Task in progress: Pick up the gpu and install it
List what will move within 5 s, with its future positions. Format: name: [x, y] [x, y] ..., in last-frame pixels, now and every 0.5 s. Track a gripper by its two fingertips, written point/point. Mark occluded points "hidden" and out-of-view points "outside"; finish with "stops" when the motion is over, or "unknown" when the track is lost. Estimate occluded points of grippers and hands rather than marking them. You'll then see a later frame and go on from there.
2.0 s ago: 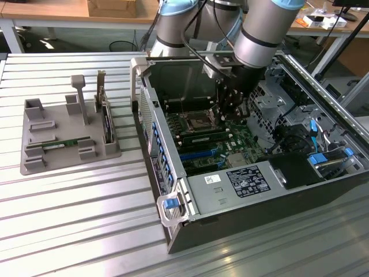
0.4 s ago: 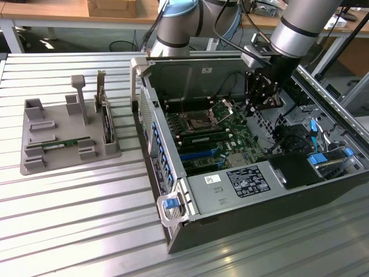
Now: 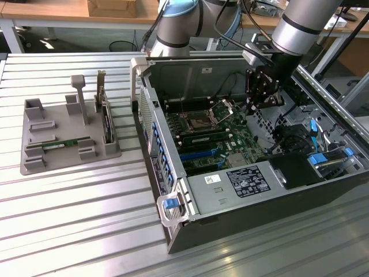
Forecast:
gripper: [248, 113]/[248, 113] [248, 113]/[248, 113] [242, 117]/[242, 117] [233, 123]/[234, 123] [231, 126]/[232, 126] [229, 129]/[229, 129] [228, 130]/[228, 130] [228, 131]/[228, 131] [229, 128]/[229, 128] [219, 129]/[219, 130] [202, 132]/[202, 132]

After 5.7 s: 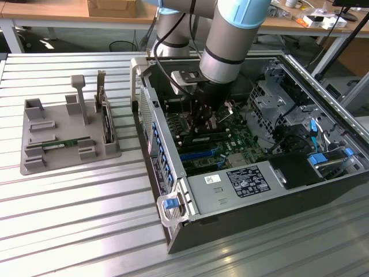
gripper: [194, 134]/[194, 134] [193, 135]/[193, 136] [193, 136]/[193, 137] [194, 132]/[194, 132] [201, 131]/[201, 131] [210, 130]/[210, 130] [218, 129]/[218, 129] [231, 127]/[231, 127] [237, 121]/[237, 121] [240, 117]/[240, 117] [241, 116]/[241, 116]

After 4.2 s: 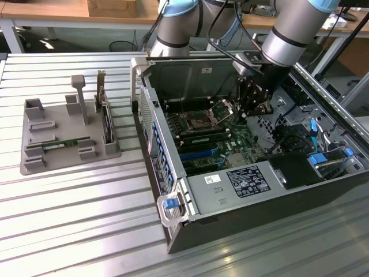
gripper: [239, 119]/[239, 119] [241, 116]/[241, 116] [241, 116]/[241, 116] [241, 116]/[241, 116] [241, 115]/[241, 115] [240, 115]/[240, 115] [240, 114]/[240, 114] stops

